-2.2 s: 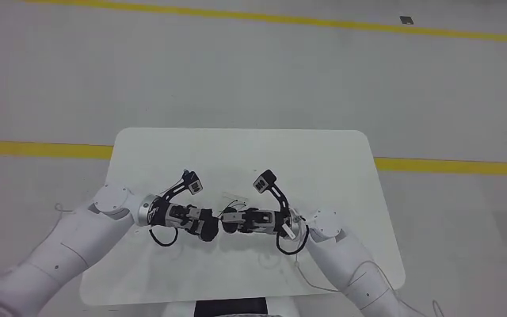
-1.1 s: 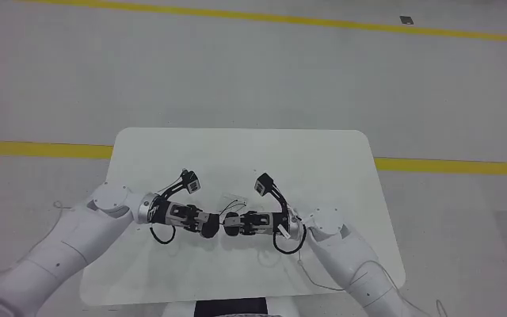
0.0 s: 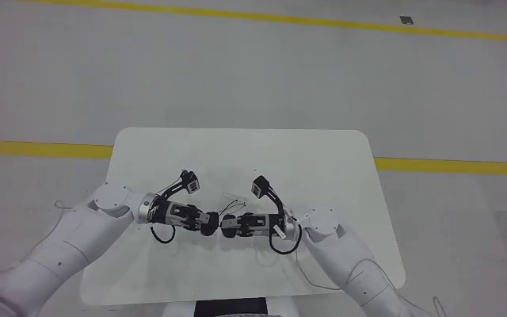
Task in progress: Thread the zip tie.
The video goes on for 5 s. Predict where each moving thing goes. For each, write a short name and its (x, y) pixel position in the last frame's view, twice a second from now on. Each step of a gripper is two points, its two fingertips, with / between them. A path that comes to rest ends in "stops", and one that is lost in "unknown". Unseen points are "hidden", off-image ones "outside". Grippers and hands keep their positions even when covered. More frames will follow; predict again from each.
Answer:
black zip tie: (210, 225) (209, 225) (207, 224) (205, 223) (208, 224) (182, 201) (174, 191) (179, 186) (174, 185) stops
left gripper: (218, 225)/(217, 226) (218, 225)/(217, 226) (217, 224)/(216, 225) (215, 223)/(215, 225) (219, 224)/(218, 226) (193, 200)/(193, 202) (185, 189)/(185, 191) (189, 185)/(189, 186) (185, 183)/(185, 185) stops
right gripper: (221, 227)/(221, 225) (220, 227)/(220, 226) (223, 227)/(224, 221) (227, 226)/(227, 216) (231, 227)/(232, 212) (231, 227)/(233, 211) (231, 227)/(233, 211) (231, 227)/(233, 211) (231, 227)/(233, 211) (235, 225)/(224, 211) (234, 224)/(220, 216)

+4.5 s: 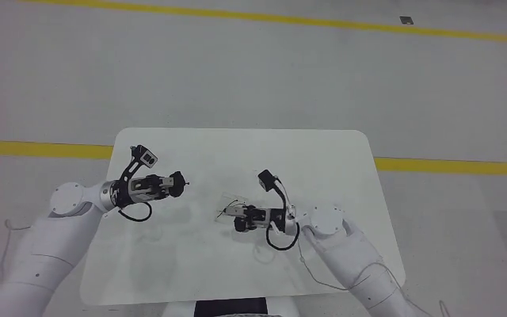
right gripper: (235, 225)/(224, 211) (234, 224)/(220, 216) (231, 223)/(216, 217) (233, 219)/(212, 213) (234, 219)/(212, 214) (234, 219)/(209, 215) (233, 219)/(206, 217) (236, 218)/(212, 215) (240, 216)/(220, 212) stops

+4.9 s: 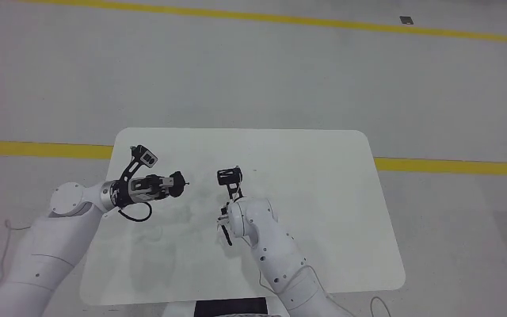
black zip tie: hidden hidden hidden hidden hidden hidden hidden hidden hidden (227, 209) (227, 198)
right gripper: (242, 214)/(221, 211) (241, 214)/(221, 211) (241, 215)/(222, 212) (240, 214)/(223, 212) (238, 212)/(227, 211) (235, 213)/(227, 212) (229, 212)/(226, 211) (228, 211)/(226, 210) (228, 210)/(227, 209) (227, 209)/(228, 208) (227, 197)/(228, 195)

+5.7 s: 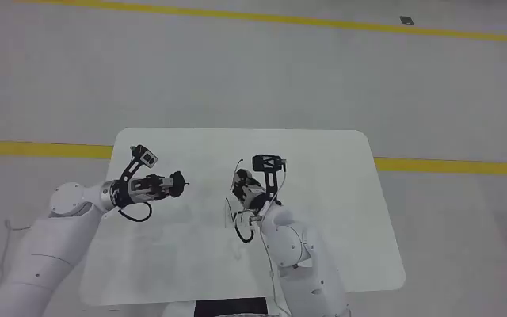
black zip tie: (235, 173) (233, 172) (230, 172) (227, 172) (224, 172) (222, 169) (217, 169) (211, 170) (204, 170) stops
right gripper: (235, 173)/(238, 170) (232, 173)/(235, 172) (229, 174)/(232, 173) (226, 175)/(228, 174) (223, 174)/(225, 173) (221, 172)/(223, 171) (216, 172)/(218, 171) (211, 172)/(213, 171) (203, 172)/(206, 171) stops

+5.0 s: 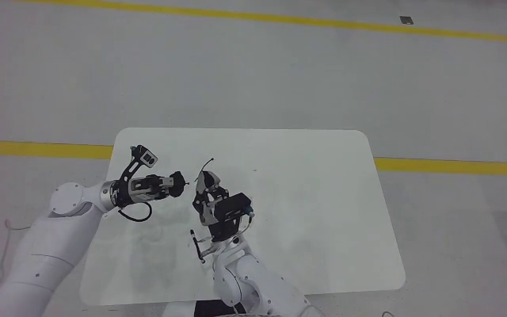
left gripper: (185, 183)/(185, 185) (185, 183)/(185, 185) (185, 183)/(185, 185) (185, 183)/(185, 185) (185, 183)/(185, 185) (186, 174)/(186, 176) (191, 175)/(191, 177) stops

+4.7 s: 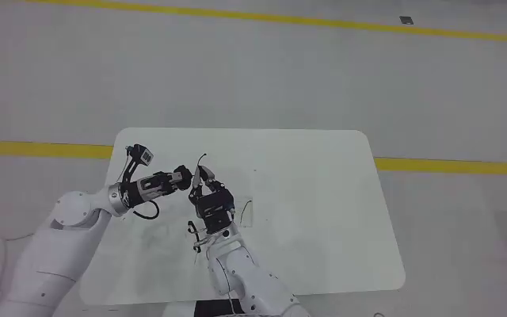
right gripper: (197, 166)/(199, 165) (199, 165)/(200, 164) (197, 166)/(199, 166) (199, 166)/(201, 166) (200, 166)/(202, 166) (199, 168)/(201, 167) (196, 170)/(199, 169) (196, 170)/(199, 169) (196, 170)/(198, 169) (185, 173)/(213, 167) (181, 175)/(229, 165)

